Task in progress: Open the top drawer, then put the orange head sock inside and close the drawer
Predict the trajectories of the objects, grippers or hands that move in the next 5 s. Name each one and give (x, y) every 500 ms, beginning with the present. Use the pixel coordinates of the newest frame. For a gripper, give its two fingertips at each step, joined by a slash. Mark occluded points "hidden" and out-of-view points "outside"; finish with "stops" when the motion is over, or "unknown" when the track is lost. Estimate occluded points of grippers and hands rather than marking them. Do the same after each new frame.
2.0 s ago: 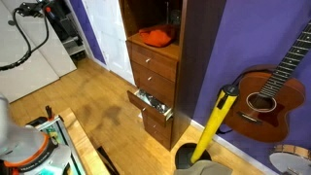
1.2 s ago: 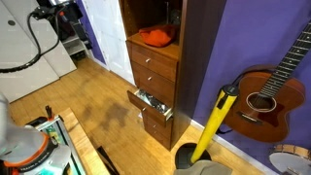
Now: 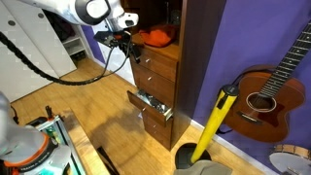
wooden drawer with metal knob: (152, 61) (152, 61) (152, 61) (152, 61) (152, 61) (152, 61) (148, 65) (143, 68) stops
gripper: (139, 63)/(129, 58) (142, 63)/(132, 58) (146, 64)/(136, 59) (148, 65)/(141, 61) (148, 65)/(146, 64) (146, 66)/(145, 65) (139, 70)/(137, 69) (129, 78)/(126, 77) (128, 78)/(120, 73) (123, 67)/(113, 62) (137, 42)/(129, 36)

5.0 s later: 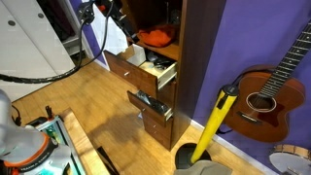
orange knit hat: (157, 36) (157, 36) (157, 36) (157, 37) (156, 39) (154, 47) (151, 55) stops
gripper: (137, 42)/(129, 36) (154, 36)/(145, 30) (160, 37)/(151, 31) (160, 43)/(153, 38) (158, 46)/(156, 45) (152, 58)/(150, 57) (150, 69)/(146, 67) (156, 69)/(145, 64) (161, 51)/(148, 46) (162, 43)/(151, 36) (161, 47)/(151, 40)

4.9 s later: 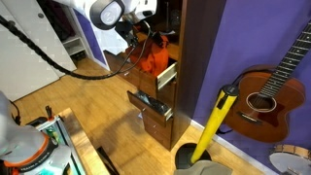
orange knit hat: (151, 57) (150, 58) (149, 59) (148, 62) (148, 62) (148, 62) (149, 63) (148, 65) stops
gripper: (161, 46)/(151, 38) (160, 49)/(149, 42) (158, 59)/(146, 54) (160, 65)/(149, 60) (160, 51)/(149, 45) (142, 48)/(131, 41) (140, 57)/(129, 50) (144, 65)/(139, 62) (146, 66)/(146, 66) (149, 63)/(145, 59) (155, 53)/(145, 44)

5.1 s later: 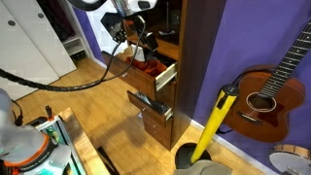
orange knit hat: (148, 66) (148, 67) (149, 68) (149, 68) (149, 67) (149, 67) (149, 67) (149, 67) (149, 66) (151, 66) (156, 61)
wooden drawer with metal knob: (140, 70) (140, 70) (140, 70) (140, 70) (140, 70) (140, 70) (140, 70) (140, 70) (140, 70) (141, 70) (145, 67)
gripper: (156, 54)/(146, 45) (158, 67)/(152, 59) (161, 64)/(160, 62) (156, 62)/(155, 61) (157, 61)/(152, 57) (155, 54)/(144, 46) (140, 55)/(128, 46) (129, 62)/(118, 54) (129, 70)/(118, 62) (132, 73)/(121, 65) (142, 69)/(131, 62)

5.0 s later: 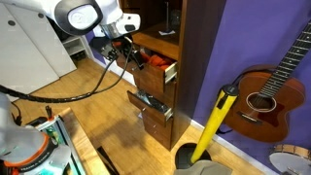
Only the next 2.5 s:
wooden drawer with metal knob: (145, 67) (148, 64) (152, 61) stops
gripper: (142, 69)/(131, 62) (148, 66)/(138, 58) (153, 64)/(143, 56) (147, 59)/(137, 50) (133, 57)/(123, 47) (125, 57)/(115, 47)

